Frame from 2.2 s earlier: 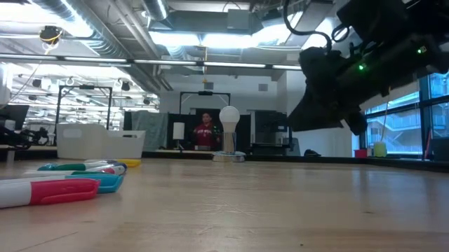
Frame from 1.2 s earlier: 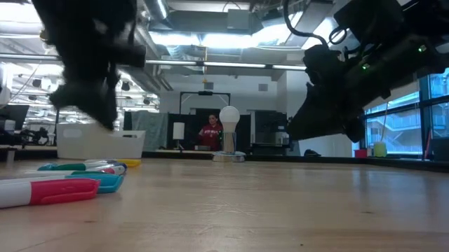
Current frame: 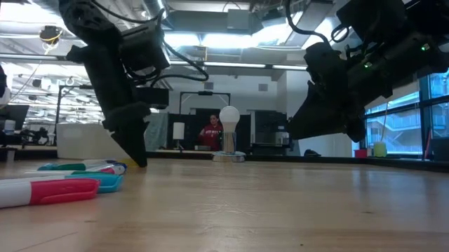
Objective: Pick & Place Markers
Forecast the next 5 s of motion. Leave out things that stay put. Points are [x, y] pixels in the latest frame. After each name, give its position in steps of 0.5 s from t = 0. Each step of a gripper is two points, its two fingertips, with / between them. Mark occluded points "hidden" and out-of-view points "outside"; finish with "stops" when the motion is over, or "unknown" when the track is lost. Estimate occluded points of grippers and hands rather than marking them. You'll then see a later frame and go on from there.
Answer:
yellow-capped marker: [115, 163] [130, 137] hidden hidden hidden [121, 137] hidden hidden hidden hidden hidden
robot's left gripper: [138, 170]/[140, 172] [149, 157]/[150, 158] [104, 159]/[106, 163] [115, 144]/[117, 146] [100, 165]/[100, 168] [116, 162]/[116, 163] [26, 52]/[21, 48] outside [9, 101]/outside [59, 51]/[54, 47] outside
robot's right gripper: [287, 132]/[292, 137] [288, 132]/[293, 138] [295, 136]/[299, 141] [295, 135]/[299, 141] [294, 135]/[299, 141] [294, 135]/[299, 141] [296, 136]/[301, 142] [296, 134]/[301, 140] [289, 133]/[294, 138] [281, 130]/[288, 135] [283, 131]/[289, 137]

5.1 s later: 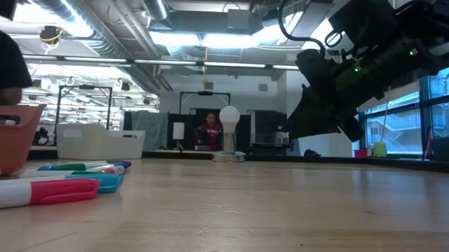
turquoise-capped marker: [58, 185] [60, 185] [63, 186] [65, 186] [65, 186] [65, 186] [68, 187] [73, 188] stops
green-capped marker: [69, 178] [74, 178] [80, 178] [83, 178] [83, 178] [83, 178] [87, 178] [92, 178] stops
orange-capped marker: hidden hidden hidden [25, 180] [25, 180] [25, 180] [28, 180] [34, 181] stops
orange plastic basket: [14, 139] [19, 138] [25, 138] [28, 138] [28, 138] [28, 138] [32, 138] [36, 138] stops
robot's right gripper: [283, 131]/[289, 136] [280, 127]/[286, 133] [275, 122]/[281, 128] [275, 123]/[281, 129] [277, 127]/[283, 133] [278, 128]/[283, 134] [287, 140]/[293, 145] stops

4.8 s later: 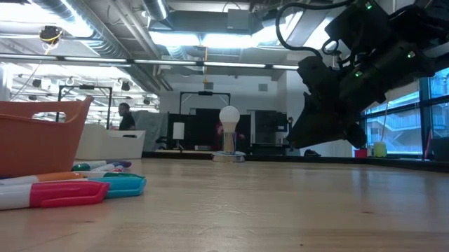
purple-capped marker: [103, 165] [103, 165] [103, 165] [103, 165] [103, 165] [104, 165] [104, 165] [102, 154] [87, 98] [35, 74] hidden
teal-capped marker: [76, 167] [76, 167] [76, 167] [64, 167] stops
orange plastic basket: [38, 139] [38, 139] [38, 139] [19, 139] [13, 138] stops
robot's left gripper: outside outside [7, 88]/[8, 89] outside [82, 62]/[82, 64] [133, 140]/[137, 142] [113, 172]/[114, 176] [126, 149]/[126, 150] [108, 84]/[110, 84] [74, 84]/[75, 84] outside
robot's right gripper: [288, 141]/[294, 147] [288, 141]/[294, 147] [286, 139]/[292, 145] [283, 135]/[288, 140] [274, 120]/[279, 126] [281, 128]/[286, 133] [292, 131]/[295, 137] [293, 131]/[296, 137] [300, 134]/[302, 140] [288, 133]/[292, 138] [291, 134]/[294, 139]

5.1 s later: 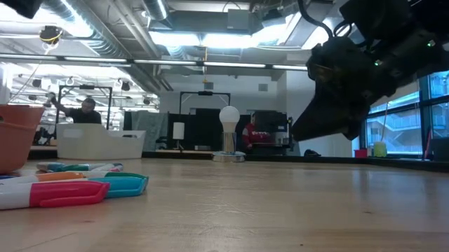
teal-capped marker: [62, 167] [62, 167] [62, 167] [62, 167] [62, 167] [57, 167] [48, 167] [40, 167] hidden hidden hidden
robot's left gripper: outside outside outside [14, 67]/[7, 71] [95, 60]/[93, 55] [106, 100]/[104, 99] [78, 148]/[64, 150] [65, 174]/[55, 177] [106, 138]/[104, 138] outside outside
robot's right gripper: [291, 134]/[294, 139] [294, 132]/[297, 138] [294, 131]/[296, 137] [298, 130]/[301, 137] [303, 127]/[305, 134] [307, 126]/[310, 133] [309, 126]/[311, 133] [309, 126]/[311, 133] [310, 127]/[312, 134] stops

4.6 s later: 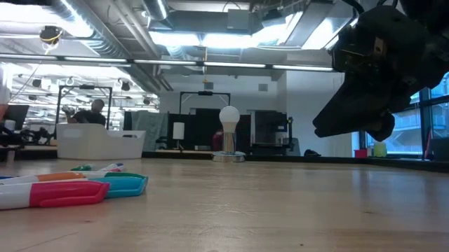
green-capped marker: [83, 169] [83, 169] [83, 169] [83, 169] [83, 169] [83, 169] [83, 169] [83, 169] [68, 170] [11, 170] [6, 168]
robot's left gripper: outside outside outside outside [104, 29]/[95, 27] [148, 107]/[151, 108] [118, 131]/[127, 131] [77, 171]/[86, 176] [66, 154]/[71, 158] [24, 159]/[7, 163] [15, 179]/outside
robot's right gripper: [315, 126]/[316, 134] [313, 125]/[315, 133] [313, 125]/[315, 133] [311, 124]/[313, 132] [312, 124]/[314, 132] [313, 126]/[315, 134] [315, 129]/[317, 136] [319, 135]/[321, 142] stops

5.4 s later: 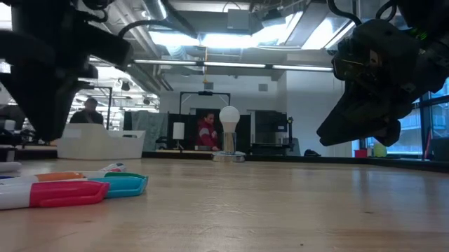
green-capped marker: [2, 167] hidden hidden hidden hidden [84, 150] hidden hidden hidden hidden hidden
red-capped marker: [114, 172] [114, 172] [114, 172] [114, 172] [114, 172] [114, 172] [114, 172] [114, 172] [114, 172] [123, 172] [151, 175]
robot's left gripper: [55, 139]/[49, 141] [9, 160]/outside [8, 158]/outside outside outside [71, 173]/[64, 175] [88, 93]/[84, 93] outside [66, 88]/[41, 92] [142, 129]/[126, 135] [123, 177]/[102, 183]
robot's right gripper: [319, 136]/[322, 143] [320, 137]/[323, 144] [321, 137]/[324, 144] [322, 138]/[324, 145] [322, 139]/[325, 146] [332, 139]/[334, 146] [321, 137]/[324, 144] [328, 137]/[331, 144] [311, 123]/[316, 132] [318, 126]/[322, 135] [320, 138]/[324, 146]

